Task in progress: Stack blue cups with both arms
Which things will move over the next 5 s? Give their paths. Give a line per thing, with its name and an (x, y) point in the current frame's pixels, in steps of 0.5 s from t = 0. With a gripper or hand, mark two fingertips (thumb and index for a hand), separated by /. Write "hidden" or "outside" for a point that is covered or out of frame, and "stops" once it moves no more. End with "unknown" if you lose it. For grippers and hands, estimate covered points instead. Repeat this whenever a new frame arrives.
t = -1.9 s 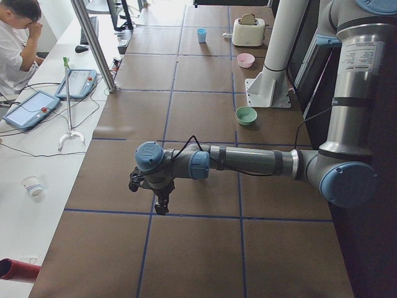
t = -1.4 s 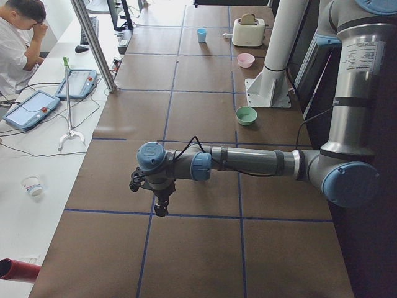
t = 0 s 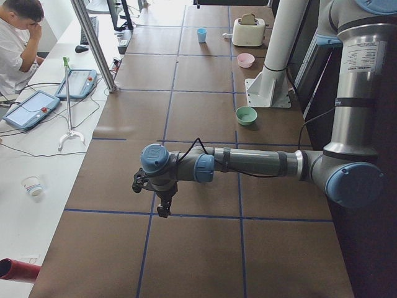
light blue cup: hidden (195, 165) (195, 165) (195, 165) hidden hidden hidden (176, 83) (178, 84) stops
hand on the left: (31, 25)/(37, 22) (36, 23)/(41, 18) (37, 23)/(42, 17) (31, 25)/(37, 22) (27, 26)/(33, 24) (24, 26)/(31, 24) (23, 27)/(30, 23) (30, 26)/(35, 23) stops
robot's left gripper: (169, 213)/(176, 192) (171, 195)/(176, 176) (183, 179)/(184, 162) (193, 178)/(195, 161) (196, 177)/(197, 164) (195, 167)/(195, 166) (181, 111)/(180, 110) (177, 86)/(177, 85) (181, 86)/(181, 85) stops

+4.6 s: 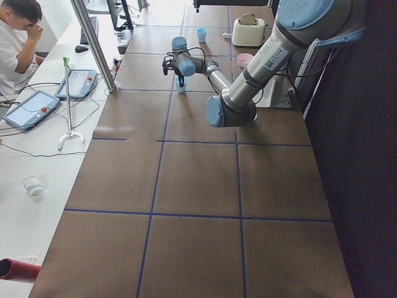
light blue cup: (202, 35) (202, 35) (202, 35) (202, 35) (202, 35) (202, 35) (202, 35) (201, 35) (194, 35) (186, 35) (180, 43)
robot's left gripper: (182, 87)/(182, 86) (181, 87)/(181, 87) (179, 87)/(178, 78) (171, 104)/(173, 92) (165, 141)/(171, 126) (163, 156)/(170, 141) (163, 157)/(170, 142) (165, 162)/(173, 146) (167, 176)/(175, 160) (168, 202)/(178, 183) (171, 207)/(180, 188)
robot's right gripper: (197, 12)/(196, 7) (197, 12)/(195, 8) (196, 15)/(194, 10) (196, 20)/(195, 16) (198, 25)/(197, 21) (202, 29)/(202, 25) (203, 32)/(203, 28) (203, 34)/(203, 31) (197, 28)/(197, 28) (185, 26)/(185, 25) (179, 43)/(179, 43)

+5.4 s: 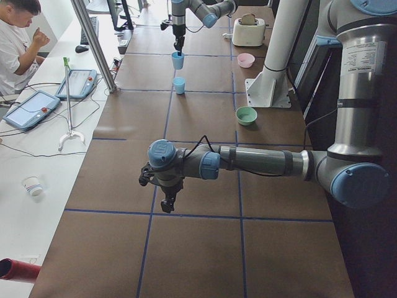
light blue cup: (178, 61) (178, 66) (178, 72) (178, 74) (178, 75) (178, 79) (179, 83) stops
hand on the left: (37, 32)/(39, 28) (43, 37)/(46, 34) (50, 41)/(53, 41) (53, 43)/(56, 44) (53, 43)/(56, 44) (53, 43)/(56, 44) (53, 43)/(56, 44) (52, 43)/(56, 44) (50, 43)/(53, 44) stops
robot's right gripper: (180, 58)/(180, 57) (183, 64)/(183, 64) (179, 69)/(179, 69) (179, 70)/(179, 69) (179, 70)/(179, 69) (177, 70)/(180, 66) (178, 49)/(182, 44) (187, 26)/(188, 21) (196, 12)/(195, 7) (201, 10)/(198, 6) (200, 9)/(197, 5)

